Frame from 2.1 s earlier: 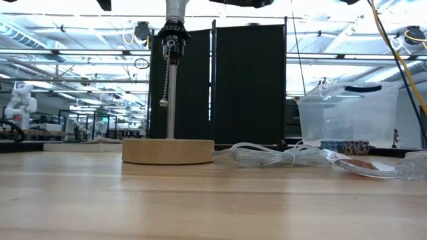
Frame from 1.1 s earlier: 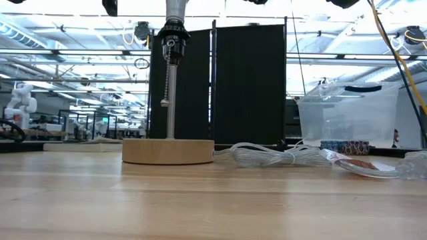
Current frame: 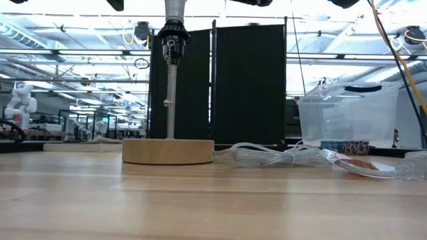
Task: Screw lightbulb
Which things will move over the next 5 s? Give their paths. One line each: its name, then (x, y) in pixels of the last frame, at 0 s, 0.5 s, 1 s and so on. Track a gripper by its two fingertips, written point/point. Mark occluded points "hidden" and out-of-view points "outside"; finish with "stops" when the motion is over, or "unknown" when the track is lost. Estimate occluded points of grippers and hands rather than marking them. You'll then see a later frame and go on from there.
bundled clear power cord with plug: (320, 160) (320, 160) (319, 160) (315, 160) (314, 160) (314, 160) (314, 160) (314, 160) (313, 160) (308, 160) (303, 161)

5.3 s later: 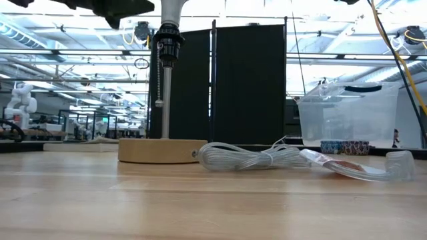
robot's left gripper: (153, 2)/(153, 2) outside outside outside outside outside outside outside (152, 3)/(152, 3) outside outside
robot's right gripper: outside outside outside outside outside outside outside outside outside (199, 2)/(199, 2) outside

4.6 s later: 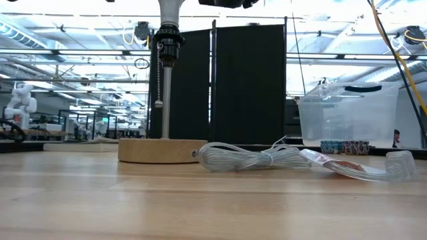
robot's left gripper: outside outside outside outside outside outside (150, 2)/(150, 2) outside outside outside (153, 0)/(153, 0)
robot's right gripper: outside outside outside outside outside outside outside (194, 5)/(194, 5) (196, 6)/(196, 6) outside outside

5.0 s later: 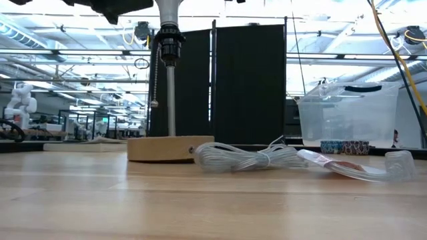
white light bulb: (169, 10) (178, 11) stops
bundled clear power cord with plug: (298, 161) (294, 162) (291, 162) (277, 163) (264, 164) (267, 168) (270, 170) stops
robot's left gripper: (153, 0)/(153, 0) (151, 3)/(151, 3) outside outside outside outside outside outside outside outside outside
robot's right gripper: outside outside (201, 17)/(201, 17) (200, 4)/(200, 4) outside outside outside outside outside outside (205, 2)/(205, 2)

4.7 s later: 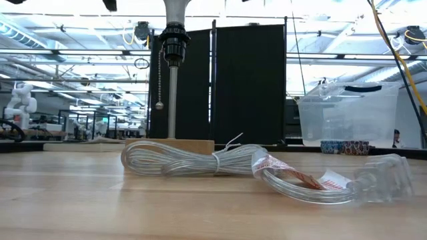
bundled clear power cord with plug: (270, 170) (270, 170) (270, 170) (200, 171) (175, 177) (175, 177) (108, 170) (55, 161) (49, 159) (48, 158) (46, 155)
robot's left gripper: outside outside outside (156, 2)/(156, 2) outside outside outside (153, 4)/(153, 4) outside outside outside
robot's right gripper: outside outside outside outside (201, 2)/(201, 2) outside outside outside (200, 6)/(200, 6) outside outside

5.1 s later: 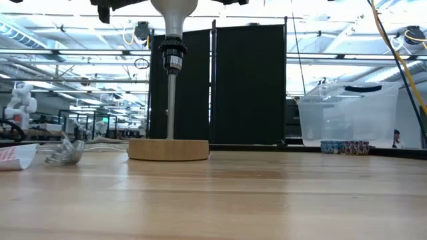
robot's left gripper: (154, 1)/(154, 1) (153, 8)/(153, 8) outside outside (156, 10)/(156, 10) (152, 34)/(152, 34) (155, 62)/(154, 60) (164, 76)/(162, 73) (150, 28)/(149, 26) outside outside
robot's right gripper: outside (194, 5)/(194, 5) (201, 6)/(201, 6) (197, 1)/(197, 1) outside (189, 13)/(189, 13) (172, 29)/(181, 35) (173, 29)/(183, 36) (182, 25)/(190, 28) (193, 17)/(195, 17) (200, 6)/(200, 6)

